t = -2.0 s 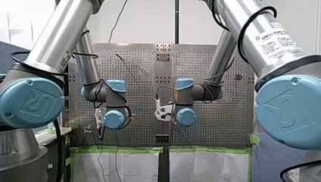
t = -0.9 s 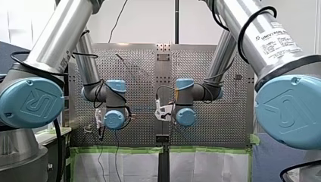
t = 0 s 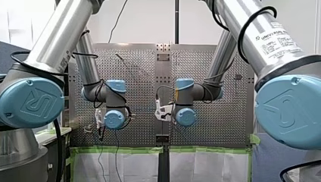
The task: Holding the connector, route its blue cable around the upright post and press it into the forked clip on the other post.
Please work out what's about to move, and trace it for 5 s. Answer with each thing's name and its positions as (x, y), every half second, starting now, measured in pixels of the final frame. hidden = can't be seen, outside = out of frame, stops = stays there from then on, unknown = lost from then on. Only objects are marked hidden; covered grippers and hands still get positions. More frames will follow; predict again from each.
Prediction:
blue cable with connector: (118, 147) (118, 147) (118, 147) (118, 147) (118, 147) (117, 147) (117, 144) (120, 138) (122, 128) (122, 118) (117, 112)
robot's left gripper: (126, 111) (126, 111) (126, 111) (126, 111) (126, 111) (128, 110) (129, 109) (127, 101) (131, 89) (127, 70) (121, 53)
robot's right gripper: (172, 107) (172, 107) (172, 107) (172, 107) (172, 107) (166, 112) (166, 114) (173, 103) (172, 82) (172, 62) (171, 58)

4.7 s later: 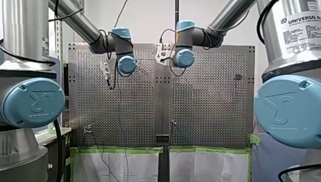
blue cable with connector: (120, 114) (115, 110) (110, 107) (104, 104) (101, 103) (98, 103) (97, 103) (97, 104) (98, 105) (100, 105) (103, 105)
robot's left gripper: (125, 62) (117, 47) (110, 40) (108, 41) (103, 46) (104, 52) (106, 56) (107, 59) (110, 66) (112, 68) (112, 69)
robot's right gripper: (171, 60) (169, 58) (165, 53) (161, 44) (159, 43) (157, 49) (156, 51) (156, 53) (156, 62) (156, 76) (159, 84)

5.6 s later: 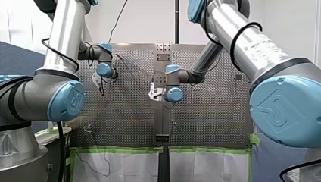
blue cable with connector: (106, 104) (111, 103) (117, 102) (121, 102) (124, 101) (124, 101) (125, 101) (125, 100) stops
robot's right gripper: (162, 95) (166, 110) (169, 129) (178, 143) (186, 157) (190, 164) (190, 154) (195, 145) (194, 131) (193, 119) (193, 118)

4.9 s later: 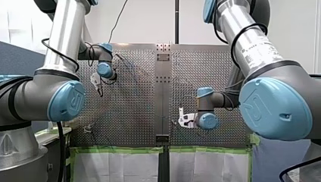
robot's left gripper: (113, 77) (113, 78) (113, 80) (113, 84) (112, 88) (110, 91) (102, 90) (104, 91) (115, 95) (127, 98) (123, 98)
robot's right gripper: (193, 118) (195, 124) (196, 126) stops

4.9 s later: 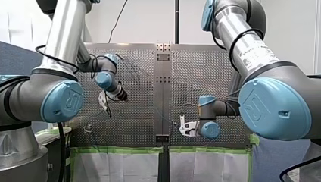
blue cable with connector: (129, 102) (128, 100) (127, 98) (125, 94) stops
robot's left gripper: (125, 98) (117, 90) (111, 71) (105, 50) (108, 27) (111, 30) (112, 39) (113, 42) (110, 43) stops

